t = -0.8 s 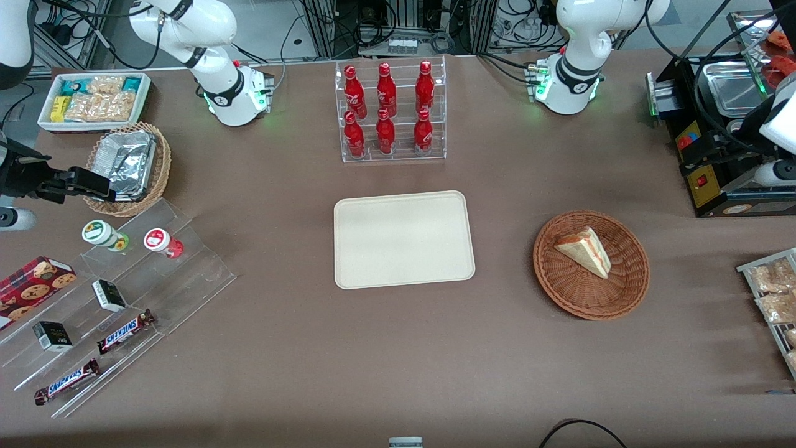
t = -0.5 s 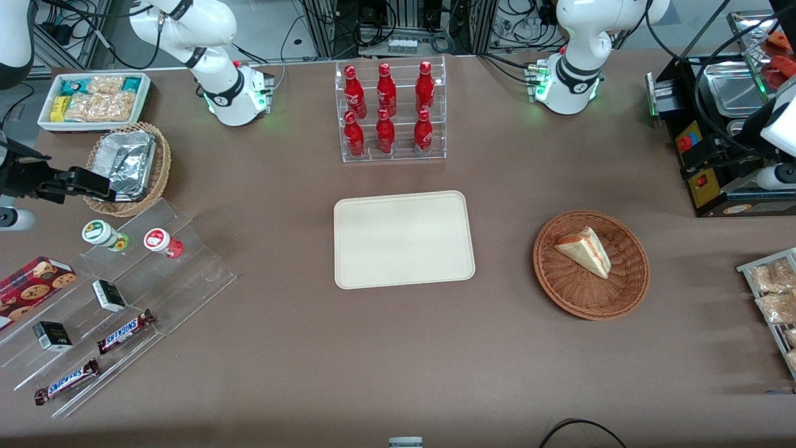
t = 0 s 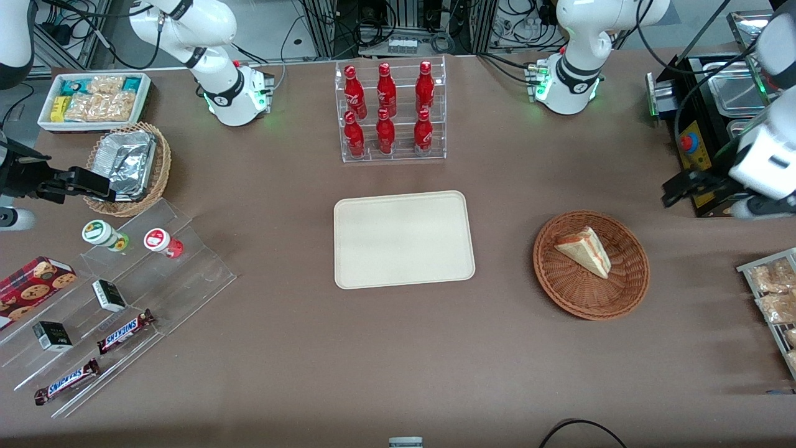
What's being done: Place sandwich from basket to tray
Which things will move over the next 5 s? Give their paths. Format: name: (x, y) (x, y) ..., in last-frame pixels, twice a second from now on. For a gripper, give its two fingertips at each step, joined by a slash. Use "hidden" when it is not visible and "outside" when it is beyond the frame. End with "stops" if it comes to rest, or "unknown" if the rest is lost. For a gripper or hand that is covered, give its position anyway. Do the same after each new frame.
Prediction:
triangular sandwich: (586, 251) (586, 251) (586, 251) (586, 251) (586, 251) (586, 251) (586, 254) (593, 243) (520, 238) (454, 233) (417, 231)
gripper: (666, 203)/(713, 198) (605, 232)/(639, 217) (592, 236)/(620, 217) (580, 244)/(604, 225) (577, 247)/(601, 228) (575, 250)/(596, 232) (581, 247)/(588, 240) (590, 231)/(595, 228) (514, 216)/(520, 214) (444, 209)/(450, 209) (409, 213)/(414, 213)

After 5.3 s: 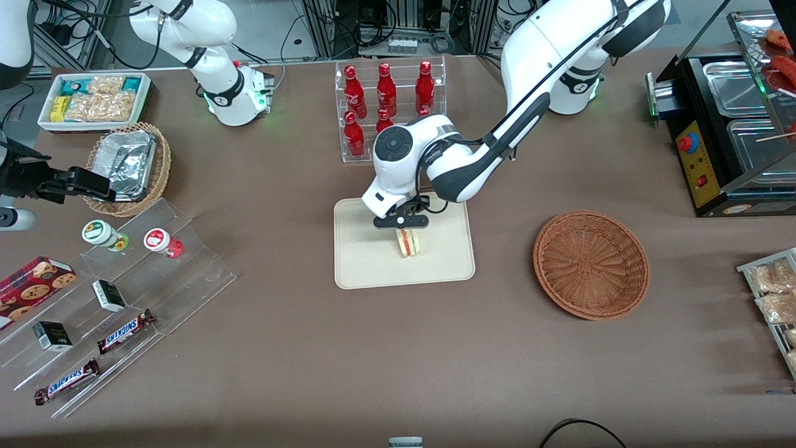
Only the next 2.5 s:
gripper: (402, 215)/(407, 215) (396, 216)/(408, 216) (396, 218)/(429, 215) (449, 220)/(489, 212) (518, 200)/(565, 194) (598, 188)/(648, 184)

